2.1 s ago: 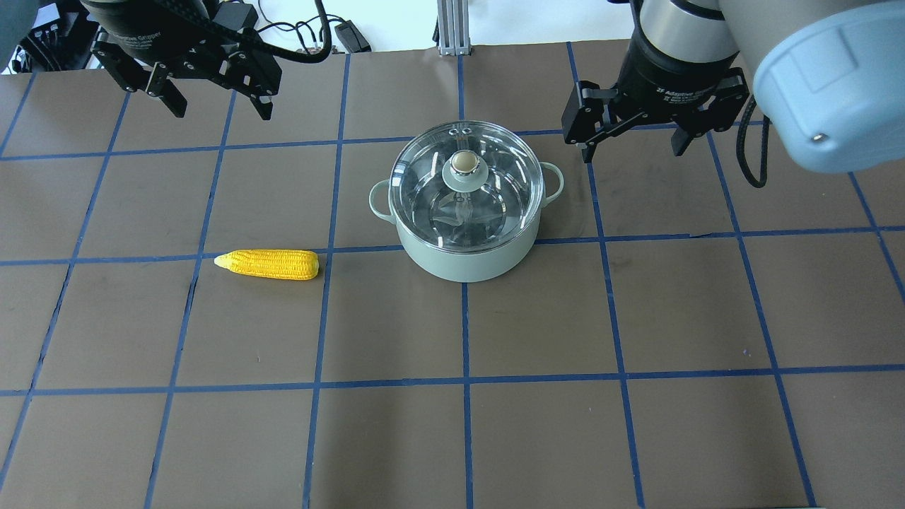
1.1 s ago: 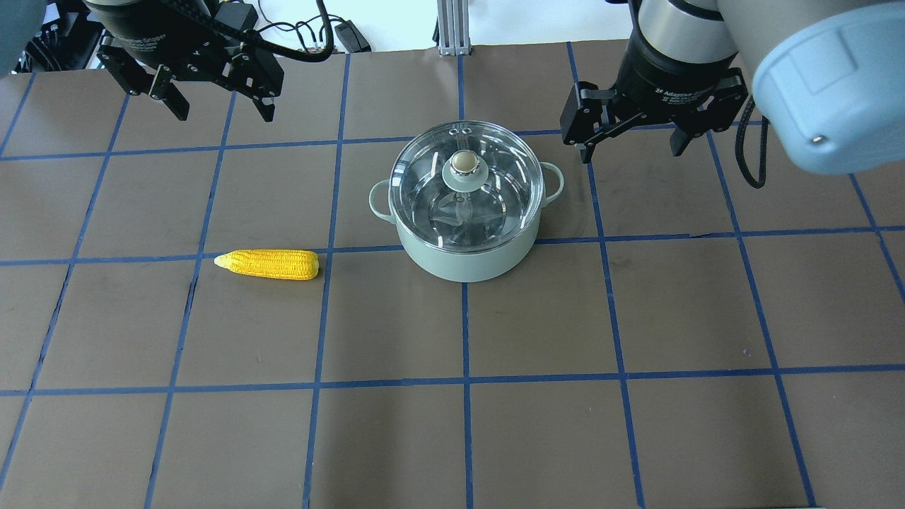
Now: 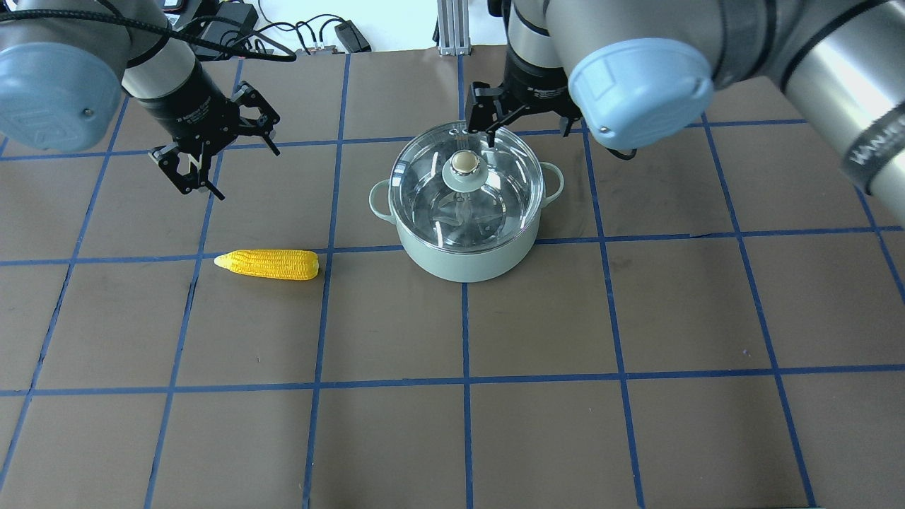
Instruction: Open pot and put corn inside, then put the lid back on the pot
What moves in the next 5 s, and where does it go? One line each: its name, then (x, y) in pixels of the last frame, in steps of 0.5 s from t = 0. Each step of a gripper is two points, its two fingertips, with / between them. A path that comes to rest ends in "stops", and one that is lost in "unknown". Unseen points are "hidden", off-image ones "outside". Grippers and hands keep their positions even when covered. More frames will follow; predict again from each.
yellow corn cob: (269, 264) (269, 264) (269, 264) (269, 264) (269, 264) (269, 264) (262, 263) (248, 260) (226, 209) (244, 172) (378, 141)
glass pot lid with knob: (465, 185) (465, 185) (465, 185) (465, 185) (465, 185) (465, 185) (472, 178) (486, 162) (547, 150) (594, 149) (635, 163)
robot's left gripper: (225, 193)/(274, 152) (218, 235)/(255, 192) (234, 243)/(258, 199) (252, 249)/(263, 207) (266, 264)/(273, 222) (271, 281)/(279, 241) (275, 284)/(281, 255) (265, 279)/(269, 264) (231, 225)/(236, 210) (289, 171)/(291, 155) (391, 156)/(391, 138)
robot's right gripper: (499, 142)/(567, 133) (437, 137)/(495, 134) (440, 156)/(495, 154) (442, 159)/(491, 159) (444, 161)/(490, 161) (453, 166)/(483, 166) (452, 162)/(482, 162) (464, 137)/(495, 137) (527, 117)/(562, 120) (602, 120)/(641, 123) (620, 129)/(659, 132)

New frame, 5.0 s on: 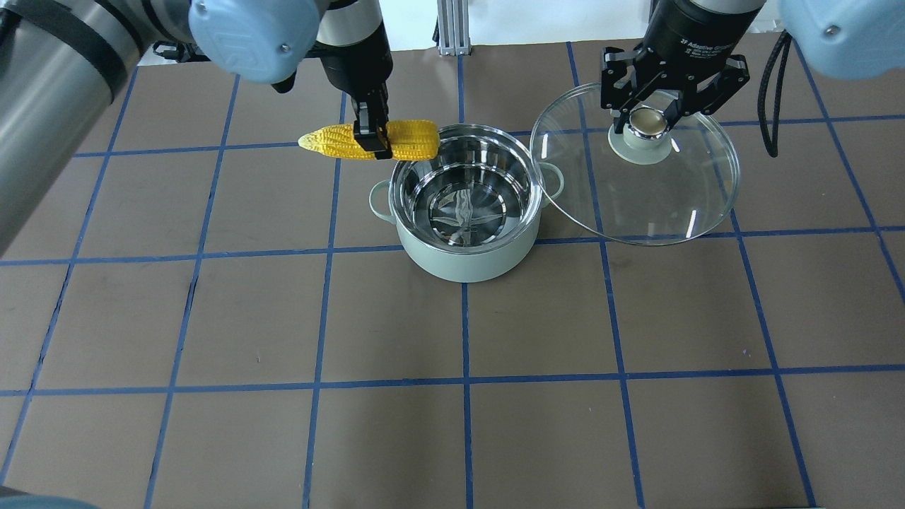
yellow corn cob: (372, 140) (433, 156) (451, 158) (457, 159) (463, 167) (464, 182) (465, 191) stops
robot's left gripper: (383, 156)/(383, 138) (445, 168)/(443, 151) (463, 170)/(459, 155) (471, 171)/(466, 156) (474, 175)/(469, 160) (474, 188)/(463, 154) (469, 177)/(458, 134) (432, 165)/(428, 117) (341, 172)/(351, 123) (254, 176)/(291, 127) (195, 190)/(252, 150)

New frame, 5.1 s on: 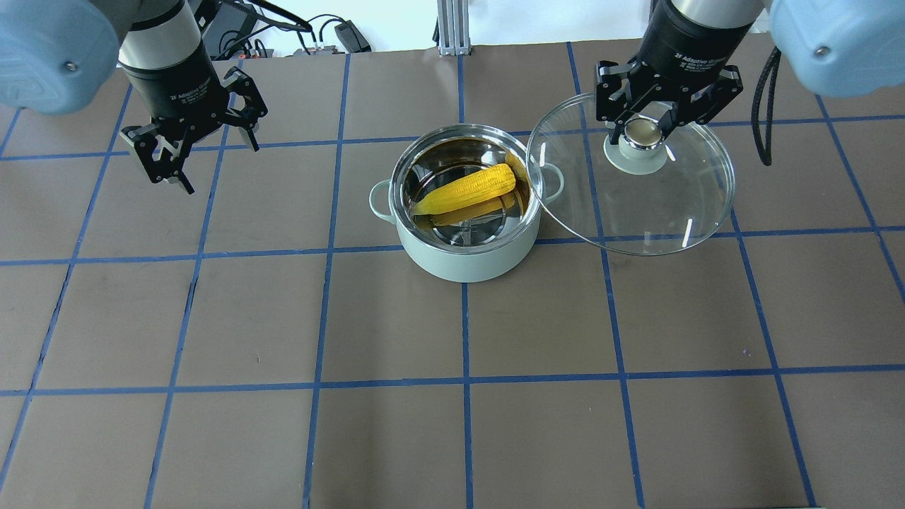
glass pot lid with knob: (631, 173) (568, 168) (492, 176) (462, 186) (458, 189) (459, 189) stops
robot's left gripper: (192, 188)/(250, 149) (178, 177)/(250, 155) (190, 163)/(264, 154) (196, 156)/(270, 148) (198, 144)/(272, 135) (203, 143)/(276, 134) (205, 143)/(277, 135) (204, 134)/(276, 126) stops
robot's right gripper: (615, 139)/(654, 141) (564, 136)/(600, 136) (462, 149)/(495, 151) (439, 165)/(470, 166) (443, 164)/(474, 164) (444, 165)/(475, 165) (446, 164)/(476, 164) stops

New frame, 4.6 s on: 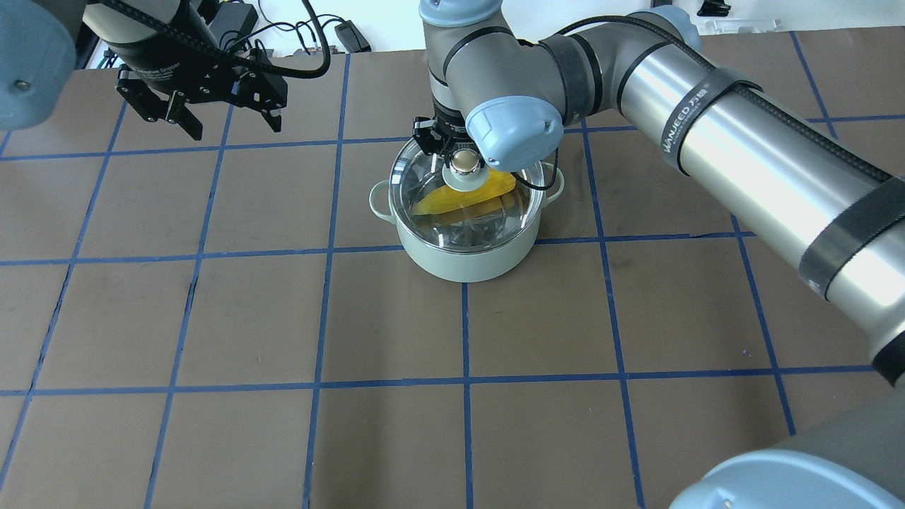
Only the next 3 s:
robot's right gripper: (453, 164)/(483, 164) (453, 165)/(483, 165) (442, 159)/(497, 160) (493, 128)/(558, 129) (591, 135)/(671, 132) (605, 152)/(688, 150) (607, 153)/(689, 150)

